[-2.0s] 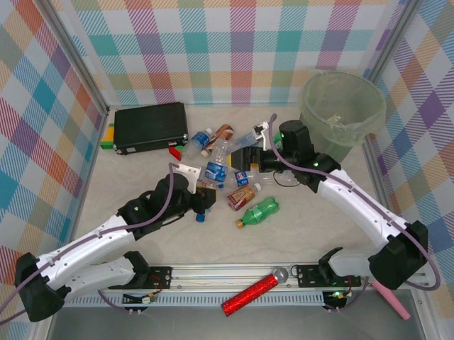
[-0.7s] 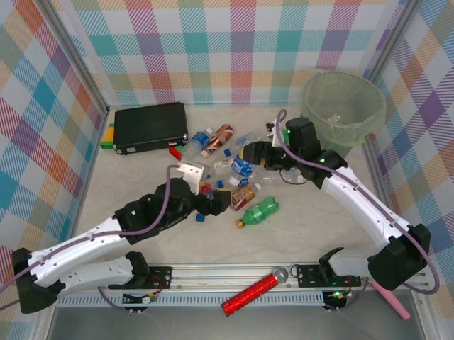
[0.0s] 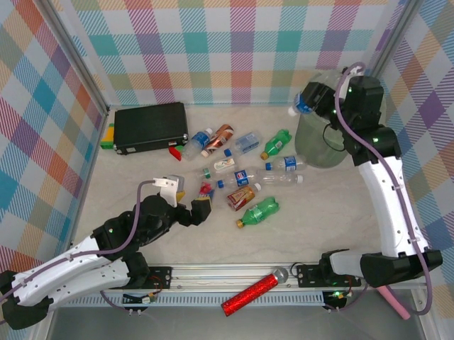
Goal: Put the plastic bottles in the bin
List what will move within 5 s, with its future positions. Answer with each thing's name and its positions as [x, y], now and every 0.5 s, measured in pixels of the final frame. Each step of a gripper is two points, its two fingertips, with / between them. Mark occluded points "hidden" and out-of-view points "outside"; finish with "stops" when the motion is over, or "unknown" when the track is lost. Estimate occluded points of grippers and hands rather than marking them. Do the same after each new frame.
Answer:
water bottle with blue label and white cap: [311, 96] [336, 86] hidden hidden hidden hidden hidden hidden hidden hidden hidden
clear bottle with red flower label: [205, 198] [205, 198] [205, 198] [205, 198] [205, 197] [205, 194] [204, 192] [205, 182] [204, 180] [206, 182] [213, 172]
robot's left gripper: [185, 192]/[208, 199] [181, 195]/[205, 201] [180, 197]/[204, 202] [184, 196]/[211, 199] [186, 211]/[207, 214] [194, 214]/[207, 216] [199, 215]/[206, 215] [200, 204]/[206, 204] [199, 202]/[205, 204] [201, 204]/[207, 206] [197, 202]/[214, 207]
robot's right gripper: [308, 89]/[322, 96] [331, 79]/[349, 86] [316, 92]/[343, 102] [279, 130]/[304, 135] [267, 162]/[288, 163] [265, 165]/[285, 166] [263, 166]/[283, 167] [253, 164]/[267, 167] [220, 176]/[232, 178] [199, 181]/[211, 182] [201, 177]/[209, 178]

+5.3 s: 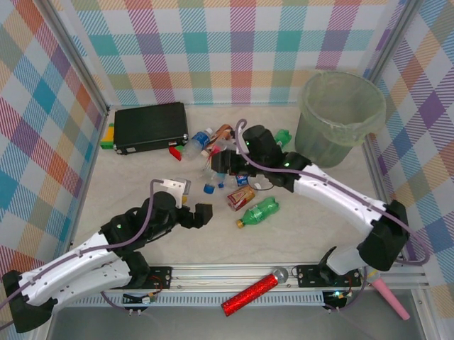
clear bottle with red flower label: [217, 165] [273, 116] [319, 82] hidden hidden hidden hidden [333, 114] stops
green bottle with yellow cap: [259, 212] [259, 212] [259, 212] [259, 212] [259, 212] [259, 212] [259, 212] [259, 212] [259, 210] [260, 207] [255, 197]
robot's left gripper: [187, 199]/[210, 206] [178, 198]/[201, 204] [182, 201]/[203, 207] [180, 204]/[202, 208] [179, 204]/[201, 208] [180, 204]/[203, 209] [196, 204]/[216, 209] [222, 219]/[236, 226] [235, 221]/[246, 229] [241, 224]/[245, 227] [237, 209]/[242, 212]
robot's right gripper: [212, 163]/[222, 163] [272, 111]/[285, 114] [320, 72]/[335, 76] [318, 77]/[332, 79] [313, 78]/[339, 84] [316, 74]/[345, 81] [287, 107]/[316, 112] [283, 156]/[309, 162] [285, 162]/[310, 170] [280, 167]/[303, 175] [264, 174]/[281, 183]

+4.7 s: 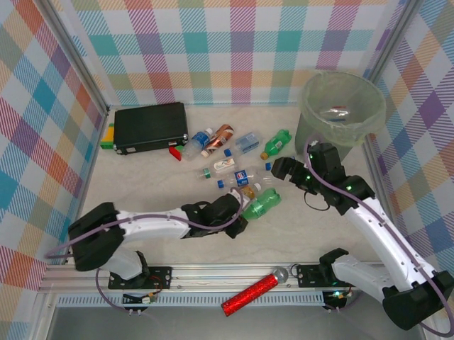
green bottle with yellow cap: [260, 205] [251, 192] [251, 191] [284, 138] [338, 95] hidden [353, 118] hidden hidden hidden hidden
robot's left gripper: [240, 219]/[244, 223] [236, 206]/[241, 210] [232, 204]/[243, 211] [216, 194]/[238, 206] [202, 193]/[225, 204] [196, 196]/[219, 206] [193, 196]/[216, 206] [194, 196]/[217, 206] [196, 198]/[220, 208] [207, 203]/[228, 213] [224, 195]/[244, 206]
robot's right gripper: [276, 168]/[298, 177] [254, 176]/[270, 184] [250, 179]/[260, 184] [279, 132]/[294, 136] [330, 86]/[349, 91] [361, 67]/[379, 73] [360, 84]/[386, 92] [357, 81]/[387, 91] [335, 90]/[366, 100] [290, 136]/[319, 141] [290, 163]/[316, 170]

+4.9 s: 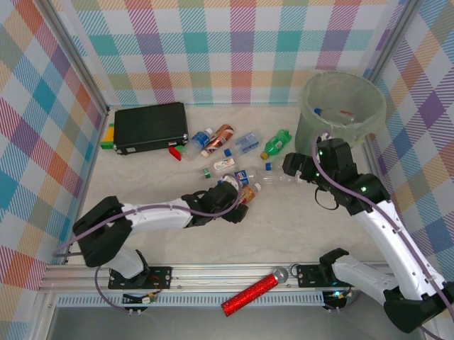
tea bottle with red and gold label: [243, 197] [243, 197] [244, 190] [239, 186] [235, 185] [268, 153] [310, 113] [345, 97] [363, 102] [358, 111] [355, 116]
robot's left gripper: [222, 196]/[242, 207] [232, 199]/[247, 209] [233, 198]/[244, 205] [231, 193]/[241, 199] [229, 193]/[239, 200] [222, 188]/[241, 200] [207, 182]/[226, 194] [202, 188]/[221, 200] [200, 190]/[219, 201] stops
robot's right gripper: [289, 160]/[316, 167] [288, 164]/[313, 171] [280, 164]/[304, 171] [259, 162]/[273, 168] [238, 170]/[247, 173] [242, 158]/[249, 160] [309, 97]/[318, 101] [355, 74]/[365, 77] [373, 78]/[383, 81] [366, 90]/[376, 92] [357, 99]/[372, 103]

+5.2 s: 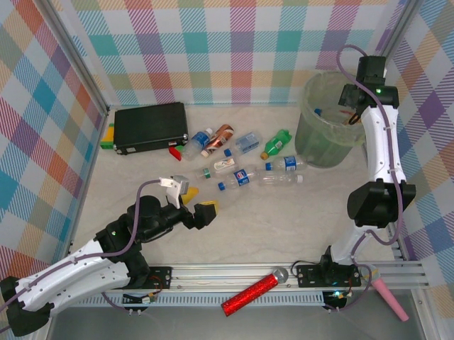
clear Pepsi bottle with blue cap: [238, 178] [238, 178] [238, 178] [238, 178] [238, 178] [241, 178] [245, 178] [248, 179] [251, 181] [252, 181] [259, 173]
robot's left gripper: [198, 191]/[217, 202] [197, 191]/[217, 202] [201, 194]/[222, 203] [208, 193]/[231, 201] [219, 182]/[240, 190] [229, 179]/[247, 187] [234, 189]/[246, 195] [234, 195]/[242, 199] [239, 197]/[246, 203] [239, 198]/[247, 204] [233, 192]/[252, 209]
robot's right gripper: [352, 98]/[377, 104] [349, 96]/[379, 103] [320, 107]/[351, 113] [285, 157]/[311, 161] [277, 170]/[300, 173] [277, 173]/[299, 175] [276, 176]/[297, 179] [274, 175]/[294, 180] [260, 172]/[273, 179] [244, 175]/[255, 180] [251, 168]/[260, 170]

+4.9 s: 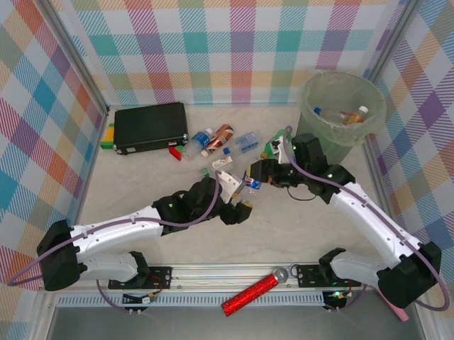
clear Pepsi bottle with blue cap: [253, 181] [283, 138] [323, 96] [330, 84] [328, 104] [332, 117] stops
robot's left gripper: [237, 195]/[250, 207] [212, 184]/[234, 200] [196, 192]/[217, 205] [191, 193]/[212, 205] [191, 193]/[213, 204] [192, 193]/[214, 204] [202, 197]/[225, 207] [223, 196]/[246, 208] [244, 180]/[265, 190] [252, 175]/[271, 183] [236, 177]/[258, 183]
robot's right gripper: [248, 173]/[258, 176] [276, 133]/[288, 136] [325, 84]/[340, 90] [329, 71]/[344, 76] [315, 84]/[337, 92] [314, 82]/[341, 91] [310, 101]/[337, 109] [300, 151]/[324, 159] [299, 174]/[321, 185] [292, 179]/[314, 189] [278, 161]/[299, 169]

